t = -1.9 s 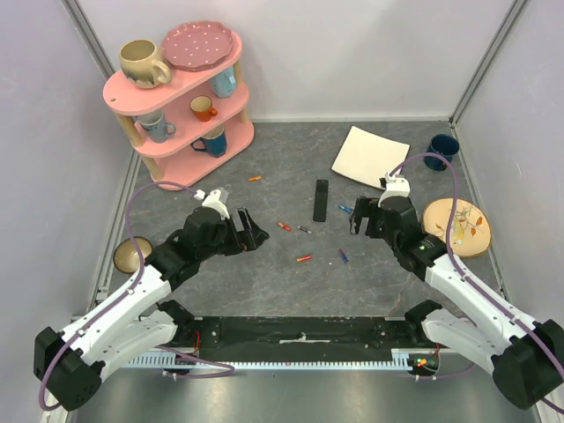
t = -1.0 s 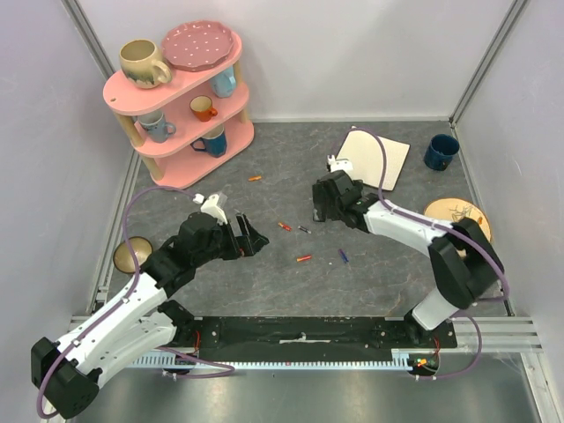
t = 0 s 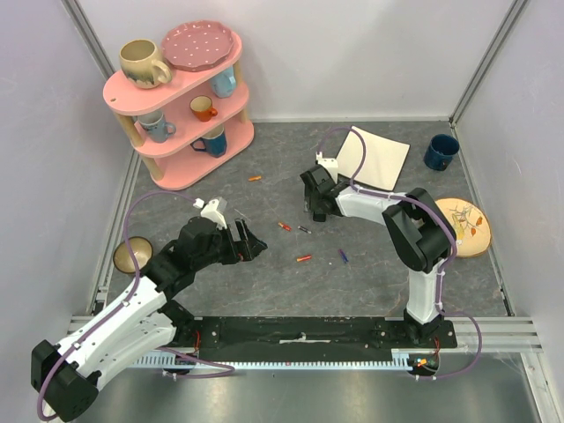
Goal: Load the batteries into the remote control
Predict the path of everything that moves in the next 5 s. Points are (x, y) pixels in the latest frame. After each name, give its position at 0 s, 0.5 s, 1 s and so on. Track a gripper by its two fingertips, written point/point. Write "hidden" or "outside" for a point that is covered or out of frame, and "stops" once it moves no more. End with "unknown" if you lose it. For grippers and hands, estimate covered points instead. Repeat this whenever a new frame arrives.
black remote control: (321, 200) (319, 202) (306, 220) (284, 254) (282, 261) stops
black battery cover: (320, 213) (318, 215) (307, 234) (287, 269) (285, 276) stops
robot's left gripper: (242, 248)/(265, 245) (242, 248)/(264, 245) (234, 241)/(257, 237) (223, 241)/(244, 234) (221, 245)/(240, 238) (220, 246)/(241, 238) (235, 252)/(260, 247) (252, 258)/(281, 250) (263, 255)/(288, 249) (264, 255)/(286, 250) (266, 252)/(283, 248)
robot's right gripper: (313, 206)/(331, 206) (316, 206)/(327, 206) (289, 218)/(301, 215) (277, 260)/(289, 256) (278, 267)/(289, 264) (266, 267)/(290, 262) (302, 249)/(331, 242) (322, 249)/(353, 243) stops

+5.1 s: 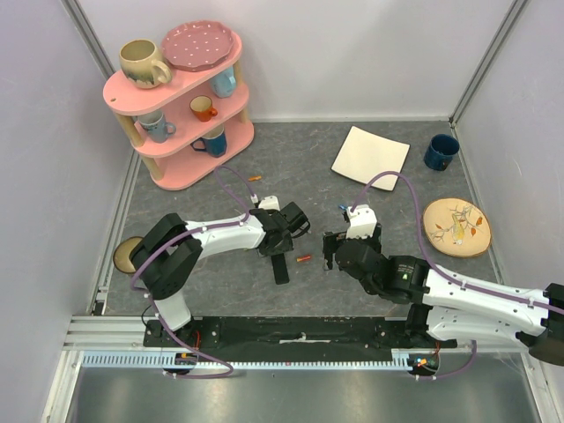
black remote control: (279, 259) (279, 259) (274, 243) (263, 226) (269, 229) (268, 228) (266, 226) (265, 225) (264, 225) (273, 228) (290, 221)
black battery cover: (281, 274) (281, 274) (277, 260) (268, 246) (271, 250) (269, 250) (268, 248) (267, 248) (267, 247) (276, 250) hidden
robot's left gripper: (267, 252)/(283, 248) (269, 250)/(280, 247) (264, 214)/(273, 211) (261, 212)/(262, 212) (270, 213)/(268, 213) (269, 212)/(267, 213) (267, 210)/(265, 213) (266, 209)/(264, 212) (265, 208)/(263, 212) (262, 205)/(264, 210) (259, 205)/(271, 207)
robot's right gripper: (324, 247)/(355, 242) (325, 247)/(355, 241) (326, 232)/(358, 227) (297, 233)/(317, 224) (279, 246)/(290, 235) (273, 245)/(281, 235) (265, 249)/(272, 241) (262, 248)/(266, 242) (261, 248)/(263, 244) (274, 250)/(279, 243) (302, 236)/(312, 228)

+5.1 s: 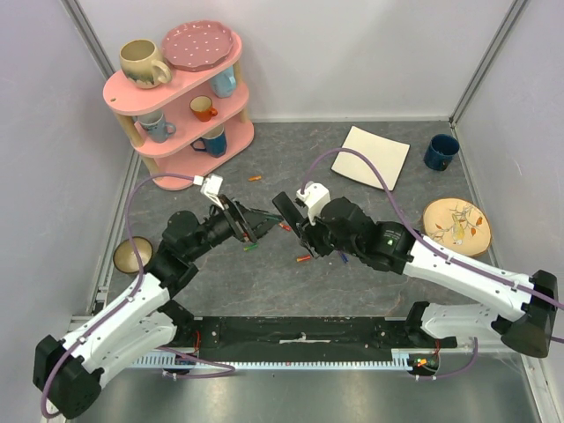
black remote control: (295, 219) (295, 219) (295, 219) (295, 219) (295, 219) (294, 221) (284, 223) (270, 224) stops
black battery cover: hidden hidden hidden hidden hidden hidden (296, 241) (284, 240) stops
robot's left gripper: (268, 212)/(281, 216) (276, 216)/(292, 218) (288, 219)/(302, 221) (292, 213)/(301, 214) (295, 214)/(302, 214) (298, 214)/(301, 214) (285, 212)/(287, 212) (272, 216)/(274, 216) stops
robot's right gripper: (302, 240)/(312, 231) (301, 240)/(312, 232) (300, 241)/(310, 233) (299, 242)/(310, 234) (299, 242)/(310, 234) (298, 243)/(312, 233) (303, 238)/(329, 224) (291, 241)/(308, 238) (282, 236)/(294, 236) stops

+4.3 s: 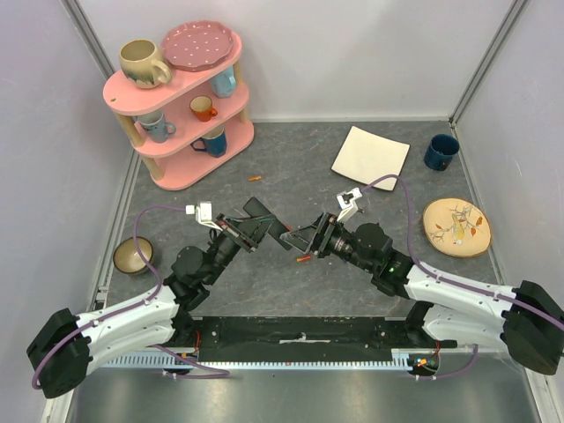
black remote control: (269, 223) (269, 223) (269, 224) (269, 224) (268, 224) (268, 223) (268, 224) (271, 229) (277, 230) (286, 231) (286, 231)
black battery cover: (283, 239) (283, 239) (283, 240) (283, 240) (283, 240) (283, 240) (283, 241) (285, 245) (289, 247) (296, 250) hidden
robot's left gripper: (272, 214)/(274, 214) (271, 214)/(273, 214) (271, 214)/(273, 215) (271, 215)/(273, 215) (271, 214)/(272, 215) (270, 213)/(272, 214) (270, 214)/(272, 214) (271, 219)/(272, 219) (284, 223)/(284, 222) (290, 221)/(290, 220) (288, 221)/(289, 220)
robot's right gripper: (282, 235)/(293, 236) (281, 233)/(291, 235) (281, 232)/(290, 234) (282, 232)/(288, 234) (282, 233)/(287, 234) (282, 233)/(287, 234) (282, 235)/(293, 237) (291, 217)/(312, 212) (295, 248)/(319, 230) (291, 246)/(316, 229) (287, 252)/(309, 236)

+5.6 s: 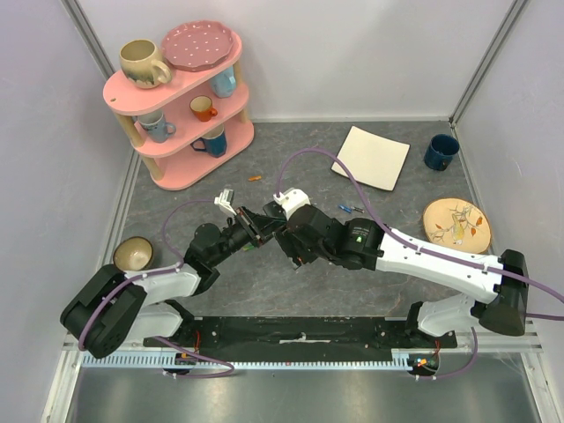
black remote control: (285, 231) (285, 231) (284, 230) (283, 229) (279, 229) (271, 233) (259, 248) (261, 257) (260, 257) stops
robot's left gripper: (288, 221)/(288, 220) (287, 220)/(288, 219) (287, 220)/(287, 219) (285, 218)/(285, 217) (282, 217)/(283, 216) (270, 223)/(270, 222) (263, 241)/(263, 240) (265, 249)/(265, 248) (264, 249)/(265, 248) (263, 244)/(264, 244) (261, 243)/(262, 243)
robot's right gripper: (287, 253)/(306, 239) (287, 254)/(304, 241) (290, 252)/(301, 243) (289, 251)/(300, 242) (291, 251)/(302, 242) (332, 225)/(345, 221) (359, 239)/(371, 238) (354, 241)/(366, 240) (347, 240)/(370, 237) (327, 235)/(352, 226) (320, 241)/(342, 232)

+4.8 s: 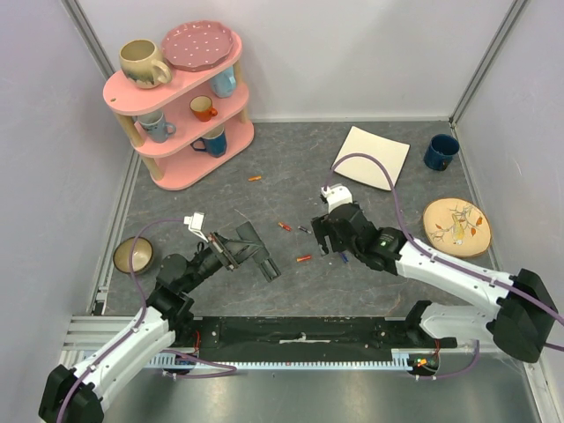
robot's left gripper: (262, 242)/(262, 242) (263, 249)/(263, 249) (263, 247)/(264, 247) (263, 246)/(264, 246) (263, 246)/(264, 246) (264, 246)/(264, 246) (264, 245)/(264, 245) (265, 244)/(265, 244) (266, 240)/(266, 240) (272, 235)/(272, 235) (272, 240)/(271, 241)
robot's right gripper: (319, 238)/(344, 228) (330, 250)/(345, 244) (341, 258)/(353, 254) (339, 261)/(351, 257) (340, 259)/(348, 257) (340, 259)/(345, 257) (341, 258)/(341, 258) (342, 261)/(342, 261) (340, 258)/(340, 258) (326, 235)/(326, 235) (337, 253)/(337, 253)

